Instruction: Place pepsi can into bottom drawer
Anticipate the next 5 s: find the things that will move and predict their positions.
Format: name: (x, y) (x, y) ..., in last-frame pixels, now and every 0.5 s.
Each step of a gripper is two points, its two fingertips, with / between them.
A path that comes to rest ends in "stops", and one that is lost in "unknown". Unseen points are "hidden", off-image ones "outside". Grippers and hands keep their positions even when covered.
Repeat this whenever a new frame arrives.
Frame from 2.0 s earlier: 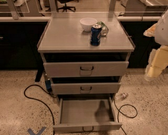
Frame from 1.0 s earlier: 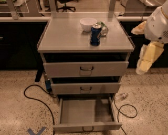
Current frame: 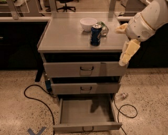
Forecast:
robot gripper: (121, 64)/(115, 31) (122, 57)/(123, 23) (122, 51)/(135, 20) (122, 47)/(144, 19) (123, 39)/(152, 15) (125, 32)/(160, 10) (126, 28)/(165, 8) (123, 29)/(161, 8) (120, 31)/(157, 7) (115, 31)/(147, 8) (110, 30)/(138, 9)

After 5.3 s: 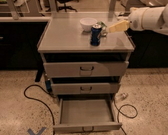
blue pepsi can: (96, 35) (96, 35) (96, 35) (96, 35) (96, 35) (93, 35) (93, 35) (91, 36) (90, 36) stops
robot gripper: (107, 30)/(131, 9) (105, 32)/(128, 12) (103, 35)/(125, 14) (100, 48)/(114, 30) (96, 55)/(107, 39) (88, 48)/(98, 33) (85, 46)/(95, 31) (85, 43)/(91, 33) (85, 41)/(89, 34) stops

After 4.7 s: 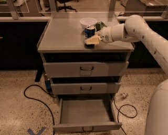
blue pepsi can: (90, 36) (92, 39) (97, 45) (105, 59) (107, 64) (111, 75) (114, 87) (112, 93) (110, 99) (107, 108) (105, 122)
robot gripper: (85, 42)/(89, 34) (87, 45)/(91, 36) (93, 53)/(97, 42) (101, 67)/(105, 55) (103, 71)/(108, 60) (106, 83)/(112, 72) (109, 95)/(115, 84) (107, 100)/(113, 90) (106, 106)/(111, 96) (104, 114)/(109, 105) (101, 128)/(106, 120)

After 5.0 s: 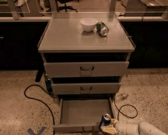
blue pepsi can: (105, 122) (103, 120) (98, 114) (95, 109) (93, 110) (92, 110) (92, 110) (92, 107) (90, 108) (88, 109) (88, 109)
robot gripper: (101, 128)/(106, 120) (99, 126)/(104, 118) (95, 119)/(100, 111) (91, 114)/(96, 106) (89, 115)/(95, 107) (88, 115)/(94, 107) (88, 114)/(93, 107) (88, 112)/(93, 105) (86, 111)/(91, 105) (84, 113)/(89, 107) (83, 113)/(89, 107)

